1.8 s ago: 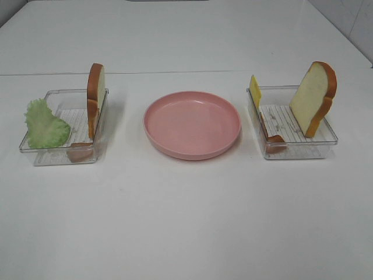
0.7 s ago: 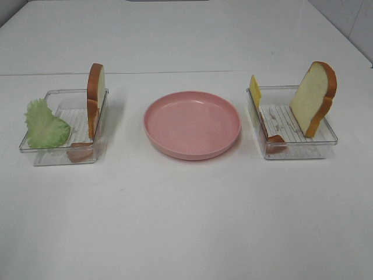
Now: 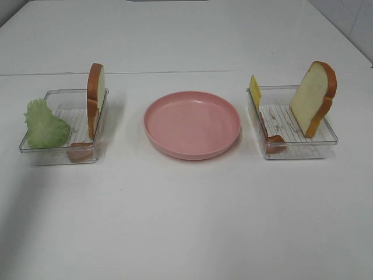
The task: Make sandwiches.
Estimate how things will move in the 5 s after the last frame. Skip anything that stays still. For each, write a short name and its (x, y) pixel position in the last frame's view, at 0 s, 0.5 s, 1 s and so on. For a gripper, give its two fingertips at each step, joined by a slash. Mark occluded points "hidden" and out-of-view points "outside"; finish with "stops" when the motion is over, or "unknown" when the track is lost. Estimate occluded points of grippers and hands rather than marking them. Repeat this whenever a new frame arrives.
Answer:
slice of white bread: (96, 101) (96, 101) (96, 101) (96, 101) (96, 101) (96, 101) (91, 100) (83, 97) (85, 53) (129, 30) (185, 61)
left gripper: outside (8, 22)/(68, 12) (36, 47)/(92, 43) (63, 73)/(116, 75) (74, 90)/(124, 94) (82, 95)/(122, 98) (82, 93)/(108, 95) (79, 88)/(94, 90) (82, 43)/(96, 44) (125, 18)/(138, 16) (180, 51)/(192, 48)

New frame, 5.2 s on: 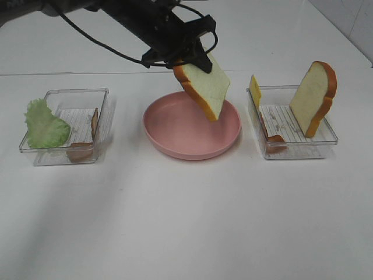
slice of white bread: (202, 83) (207, 96) (211, 109) (210, 116) (195, 123) (189, 125) stops
left gripper: (198, 76)/(210, 72) (194, 94)/(217, 84) (190, 111)/(224, 96) (182, 117)/(224, 100) (159, 93)/(205, 85) outside outside (15, 22)/(80, 20) (0, 61)/(15, 55) (3, 91)/(46, 85) (12, 112)/(64, 106)

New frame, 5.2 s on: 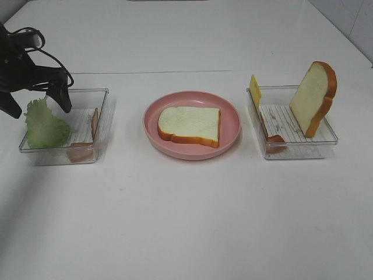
green lettuce leaf: (45, 125) (45, 125) (46, 125) (59, 110) (88, 71) (117, 33) (186, 61) (218, 109) (210, 121) (203, 120) (199, 122)
left gripper: (17, 118)/(68, 113) (19, 121)/(58, 118) (28, 120)/(44, 119) (48, 104)/(52, 103) (79, 64)/(83, 63) (111, 24)/(114, 23) (183, 54)/(186, 52) (214, 103)/(218, 100) (199, 118)/(203, 116) (188, 117)/(192, 116) (160, 105)/(201, 107)

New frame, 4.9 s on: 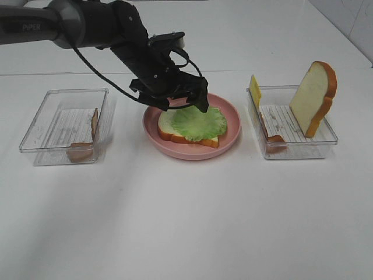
brown bacon strip: (87, 139) (87, 139) (87, 139) (87, 139) (87, 139) (87, 139) (87, 139) (93, 120) (99, 98) (138, 75) (195, 69)
left gripper: (166, 111)/(205, 112) (125, 67)/(173, 77) (85, 66)/(138, 74) (59, 96)/(114, 99) (64, 117)/(119, 116) (71, 123)/(120, 121) (77, 129)/(116, 126) (87, 110)/(111, 107) (96, 86)/(106, 85) (135, 61)/(138, 60) (189, 54)/(193, 52)

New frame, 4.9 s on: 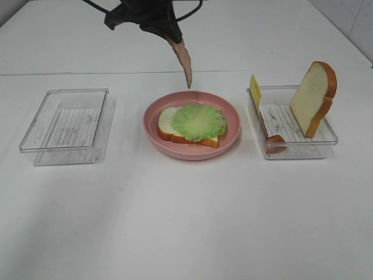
brown bacon strip: (183, 58) (228, 99) (221, 113) (209, 117) (204, 120) (198, 121) (195, 122) stops
left gripper: (177, 43)/(181, 41) (223, 83)/(226, 81) (213, 106)/(217, 104) (194, 112)/(198, 111) (188, 111)/(191, 110) (170, 111)/(188, 111) (152, 97)/(191, 99) (139, 68)/(189, 70) (99, 52)/(143, 52) (25, 79)/(46, 74) outside

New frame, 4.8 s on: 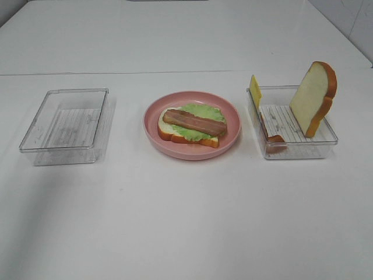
right gripper: outside outside outside outside outside outside outside outside outside (344, 93)/(372, 98) (302, 94)/(360, 98)

